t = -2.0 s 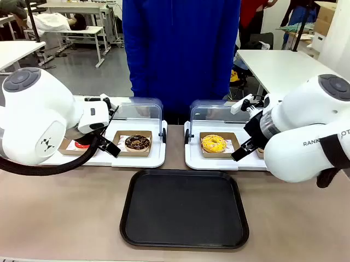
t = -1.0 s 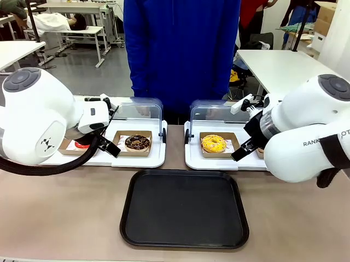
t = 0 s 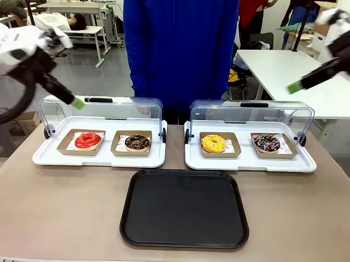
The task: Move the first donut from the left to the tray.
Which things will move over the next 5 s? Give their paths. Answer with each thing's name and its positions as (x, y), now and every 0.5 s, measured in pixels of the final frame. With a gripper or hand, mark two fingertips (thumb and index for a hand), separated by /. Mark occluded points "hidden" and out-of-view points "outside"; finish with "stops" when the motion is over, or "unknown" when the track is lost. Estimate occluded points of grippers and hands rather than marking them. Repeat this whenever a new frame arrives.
robot's left gripper: (80, 107)/(69, 95) (36, 100)/(36, 87) (34, 100)/(34, 87) (27, 93)/(28, 82) (22, 89)/(24, 78) stops
robot's right gripper: (302, 82)/(287, 91) (338, 79)/(334, 88) (337, 82)/(332, 90) (345, 74)/(342, 78) outside stops

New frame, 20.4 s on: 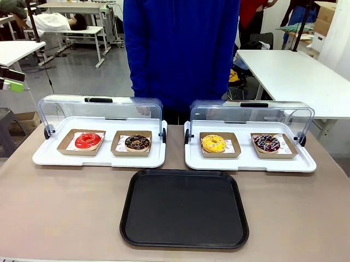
hand on the left: (148, 115)/(144, 116) (148, 115)/(144, 116) (147, 115)/(143, 116) (147, 115)/(142, 116) (126, 99)/(120, 104) (88, 88)/(85, 100) (73, 84)/(71, 99) stops
hand on the right: (208, 115)/(212, 117) (208, 115)/(211, 117) (207, 115)/(211, 117) (207, 115)/(210, 117) (206, 115)/(209, 117) (204, 115)/(207, 117) (199, 115)/(202, 117) outside outside (199, 114)/(202, 116) (206, 115)/(209, 117)

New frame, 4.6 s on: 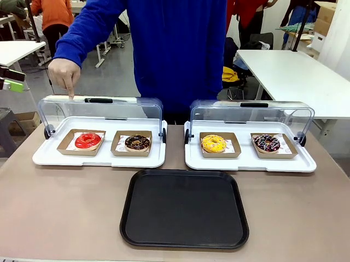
hand on the right: (199, 114)/(202, 116) (208, 115)/(211, 117) stops
robot's left gripper: (22, 90)/(24, 78) (23, 96)/(27, 80) (25, 125)/(40, 105) (38, 142)/(52, 123) (44, 144)/(56, 126) (52, 148)/(65, 130) (60, 154)/(70, 136) (58, 156)/(67, 138) (60, 156)/(69, 138) (62, 158)/(71, 140) (65, 157)/(70, 146)

